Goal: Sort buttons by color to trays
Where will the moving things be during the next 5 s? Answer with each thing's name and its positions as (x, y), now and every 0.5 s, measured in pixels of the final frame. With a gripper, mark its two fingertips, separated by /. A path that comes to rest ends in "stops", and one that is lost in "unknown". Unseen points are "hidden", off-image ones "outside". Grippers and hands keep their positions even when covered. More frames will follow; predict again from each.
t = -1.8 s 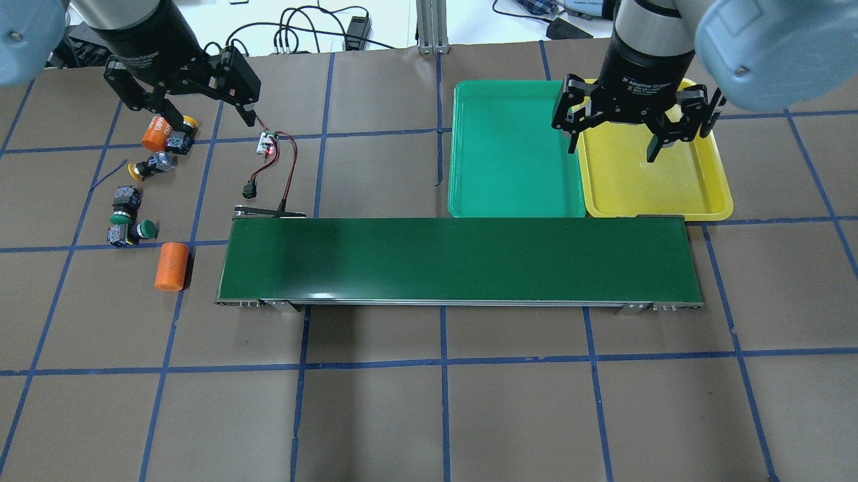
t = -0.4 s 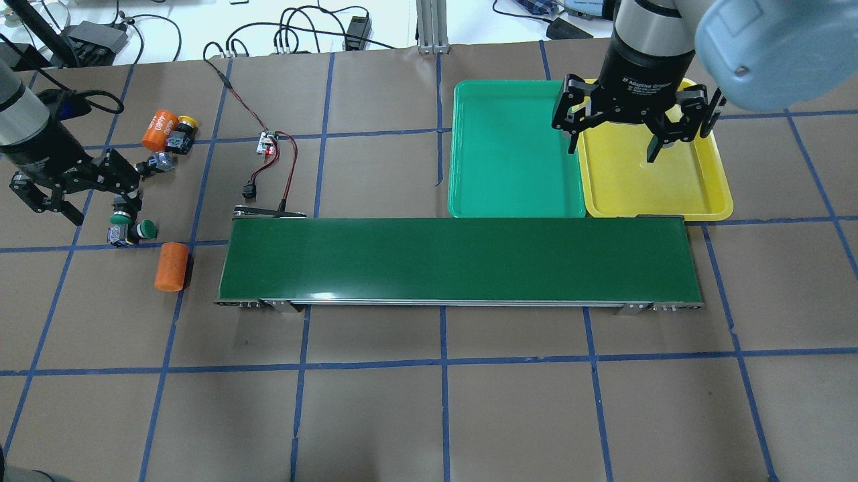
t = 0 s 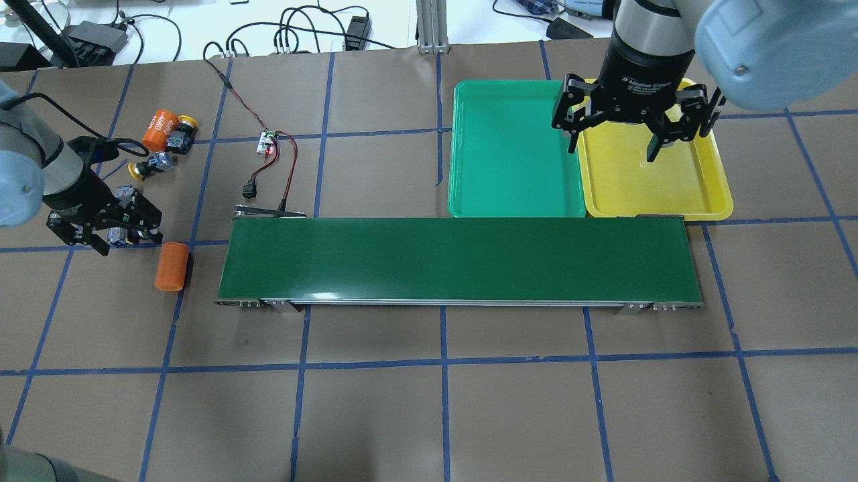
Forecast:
plain orange cylinder: (172, 265) (172, 265) (171, 265) (167, 263) (177, 230) (254, 234) (281, 241) (292, 248) (301, 250) (311, 250) (322, 250)
robot's left gripper: (110, 251)/(159, 241) (141, 270)/(187, 265) (152, 273)/(194, 269) (161, 269)/(185, 264) (167, 237)/(191, 223) (251, 244)/(269, 224) (276, 261)/(291, 239) (223, 216)/(260, 178) (148, 138)/(196, 119) (109, 115)/(152, 116) (133, 128)/(169, 134)

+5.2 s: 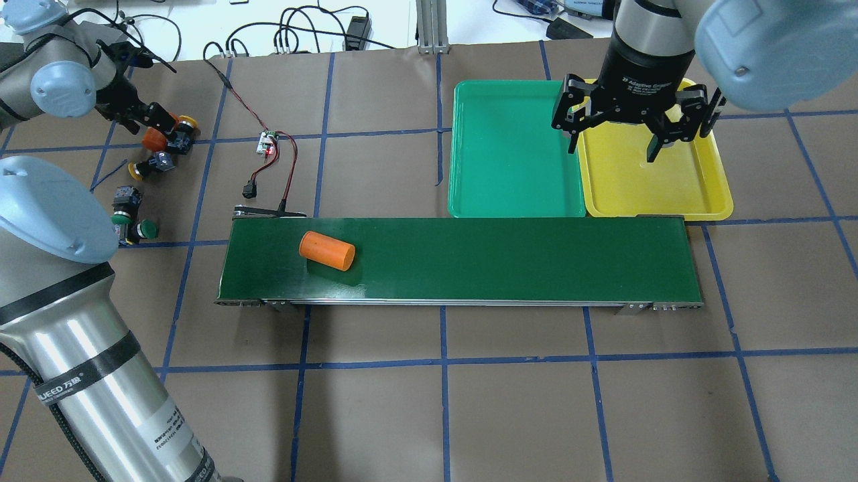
plain orange cylinder: (327, 250) (334, 250) (342, 250) (353, 250) (366, 250) (376, 250) (385, 250) (394, 250) (405, 250) (414, 250) (424, 250)
orange cylinder labeled 4680: (160, 130) (160, 130) (156, 130) (145, 127) (140, 125) (169, 146) (209, 178) (260, 220) (279, 243) (289, 254) (298, 254)
robot's left gripper: (137, 131)/(172, 137) (132, 124)/(165, 131) (129, 134)/(160, 139) (137, 135)/(155, 138) (125, 129)/(144, 130) (150, 141)/(163, 148) (206, 197)/(216, 211) (260, 226)/(269, 246) (270, 249)/(280, 269) (256, 228)/(281, 257) (196, 151)/(228, 175)

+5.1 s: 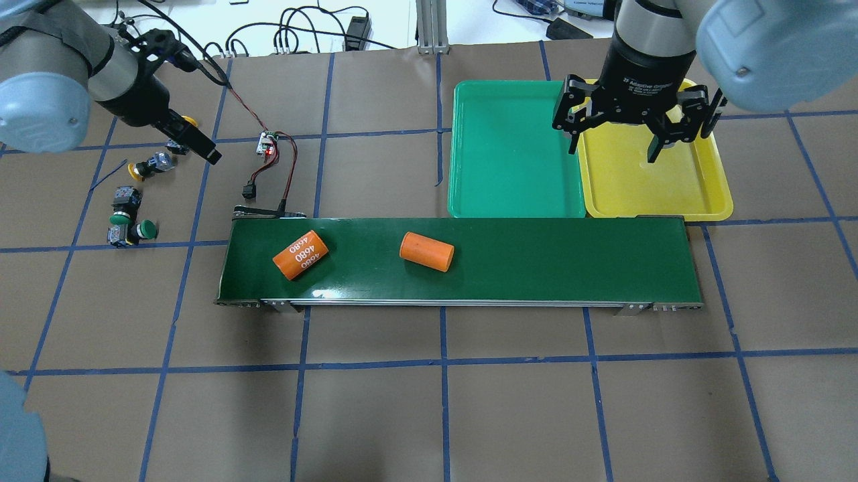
plain orange cylinder: (426, 250) (436, 250) (446, 250) (454, 252) (465, 252) (475, 252) (485, 252) (495, 252) (505, 253) (515, 253) (525, 253)
orange cylinder labeled 4680: (300, 254) (310, 254) (320, 254) (327, 254) (338, 254) (348, 254) (358, 254) (368, 254) (378, 254) (388, 254) (398, 254)
yellow push button: (182, 134) (182, 134) (182, 134) (182, 134) (175, 131) (192, 144) (212, 159) (236, 190) (262, 230) (281, 253) (291, 252)
robot's left gripper: (185, 139)/(218, 161) (153, 121)/(192, 124) (159, 135)/(198, 131) (167, 145)/(202, 140) (165, 148)/(190, 145) (173, 143)/(191, 140) (209, 165)/(229, 161) (243, 225)/(265, 221) (267, 261)/(289, 255) (257, 266)/(291, 257) (185, 185)/(236, 186)

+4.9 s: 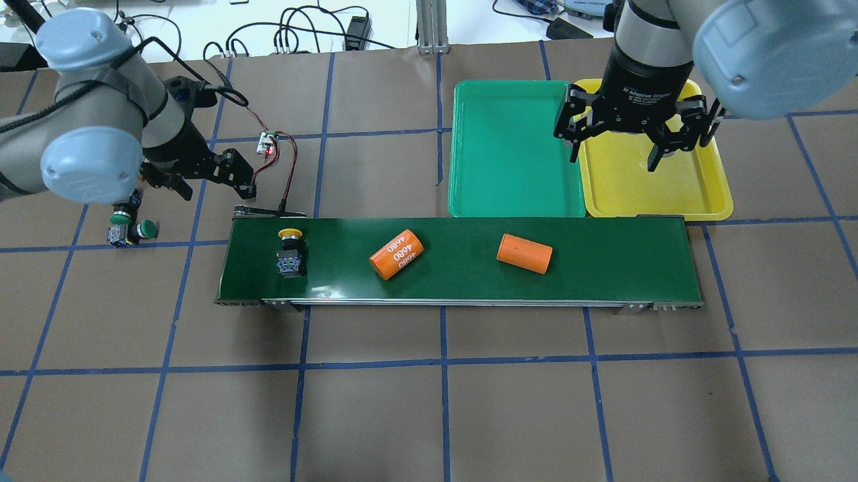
plain orange cylinder: (524, 253) (534, 253) (545, 253) (557, 253) (567, 253) (577, 253) (587, 253) (598, 253) (610, 253) (619, 253) (631, 253)
orange cylinder labeled 4680: (397, 254) (407, 253) (416, 253) (427, 254) (437, 254) (447, 254) (457, 254) (467, 254) (478, 254) (486, 254) (498, 254)
yellow push button: (290, 252) (301, 253) (310, 253) (320, 253) (330, 253) (340, 253) (349, 253) (360, 253) (370, 253) (379, 253) (391, 253)
yellow push button: hidden (150, 166) (150, 166) (150, 166) (152, 165) (172, 170) (222, 191) (270, 225) (294, 249) (305, 251) (323, 253)
robot's left gripper: (192, 196)/(244, 194) (136, 126)/(174, 142) (137, 135)/(161, 159) (143, 155)/(163, 178) (152, 162)/(163, 173) (168, 164)/(180, 168) (225, 194)/(242, 192) (272, 237)/(289, 234) (291, 254)/(309, 252) (239, 222)/(284, 216) (122, 185)/(168, 192)

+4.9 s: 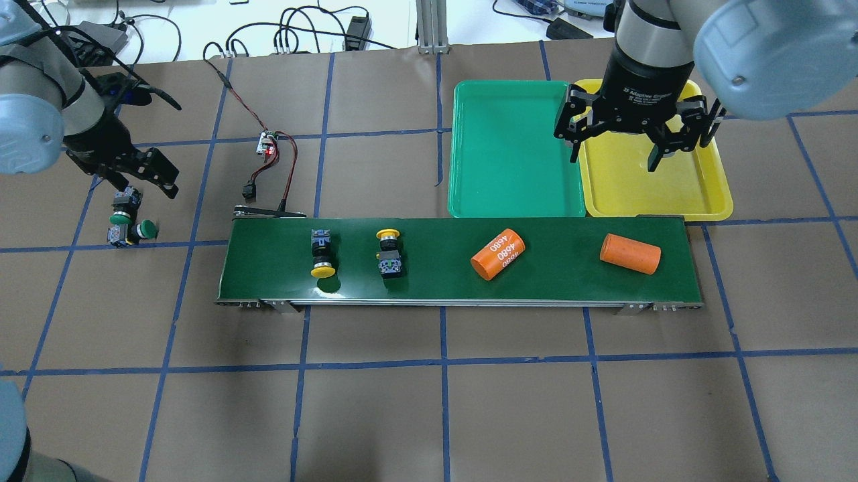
plain orange cylinder: (630, 253) (641, 253) (652, 253) (662, 253) (673, 253) (683, 253) (699, 260) (720, 272) (741, 285) (752, 291) (752, 289)
orange cylinder labeled 4680: (497, 254) (507, 254) (518, 253) (528, 253) (538, 253) (548, 253) (557, 253) (566, 253) (576, 253) (585, 253) (595, 253)
yellow push button: (390, 253) (400, 253) (410, 253) (419, 253) (429, 253) (439, 253) (448, 253) (457, 253) (466, 253) (475, 253) (485, 253)
yellow push button: (322, 253) (332, 253) (341, 253) (351, 253) (361, 253) (371, 253) (380, 253) (388, 253) (397, 253) (406, 253) (415, 253)
green push button: (125, 206) (125, 206) (125, 206) (125, 206) (127, 201) (175, 186) (227, 190) (257, 216) (287, 242) (308, 256) (318, 256)
robot's left gripper: (131, 188)/(177, 193) (90, 186)/(136, 186) (104, 200)/(148, 194) (99, 212)/(141, 204) (124, 213)/(141, 209) (160, 183)/(179, 180) (237, 220)/(256, 216) (271, 255)/(290, 251) (223, 231)/(270, 226) (105, 193)/(149, 206) (91, 207)/(116, 231)

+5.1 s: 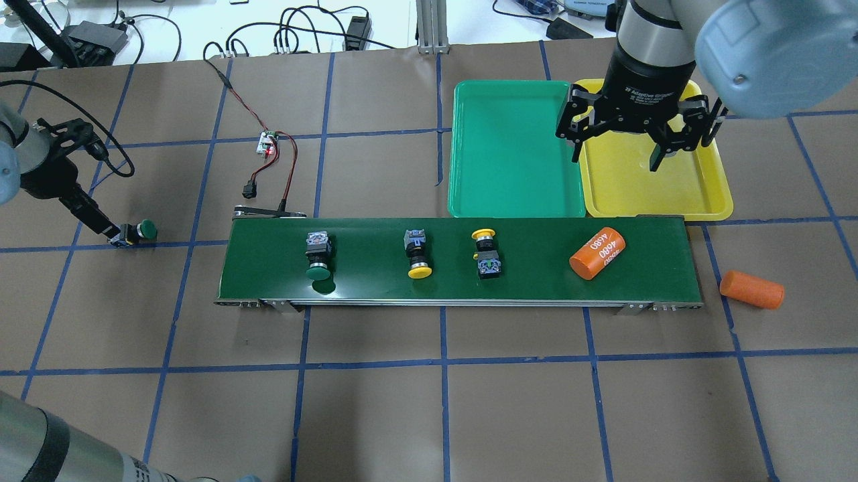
orange cylinder labeled 4680: (597, 253) (606, 253) (616, 253) (624, 251) (630, 249) (637, 246) (643, 244) (652, 244) (661, 244) (672, 243) (677, 240)
yellow push button: (487, 253) (496, 253) (505, 253) (514, 253) (523, 253) (532, 253) (541, 253) (551, 253) (559, 253) (570, 252) (575, 249)
yellow push button: (417, 253) (426, 253) (435, 253) (444, 253) (453, 253) (462, 253) (470, 253) (480, 253) (488, 253) (499, 253) (508, 253)
green push button: (319, 256) (327, 256) (336, 256) (344, 256) (354, 256) (362, 256) (371, 256) (379, 256) (388, 256) (399, 256) (408, 256)
green push button: (131, 233) (131, 233) (131, 233) (136, 224) (164, 208) (223, 225) (283, 243) (295, 253) (305, 253) (314, 253) (323, 253)
robot's left gripper: (93, 208)/(116, 233) (109, 218)/(126, 245) (119, 222)/(134, 247) (120, 227)/(132, 239) (159, 207)/(182, 210) (246, 221)/(272, 217) (275, 252)/(300, 244) (254, 232)/(302, 216) (214, 160)/(275, 149) (192, 140)/(258, 132) (190, 145)/(254, 139)
robot's right gripper: (579, 157)/(649, 165) (584, 154)/(656, 161) (581, 173)/(651, 180) (574, 191)/(639, 196) (565, 221)/(626, 224) (553, 233)/(612, 235) (542, 235)/(599, 236) (538, 230)/(593, 230) (539, 243)/(592, 241) (546, 259)/(594, 257) (565, 253)/(588, 252)

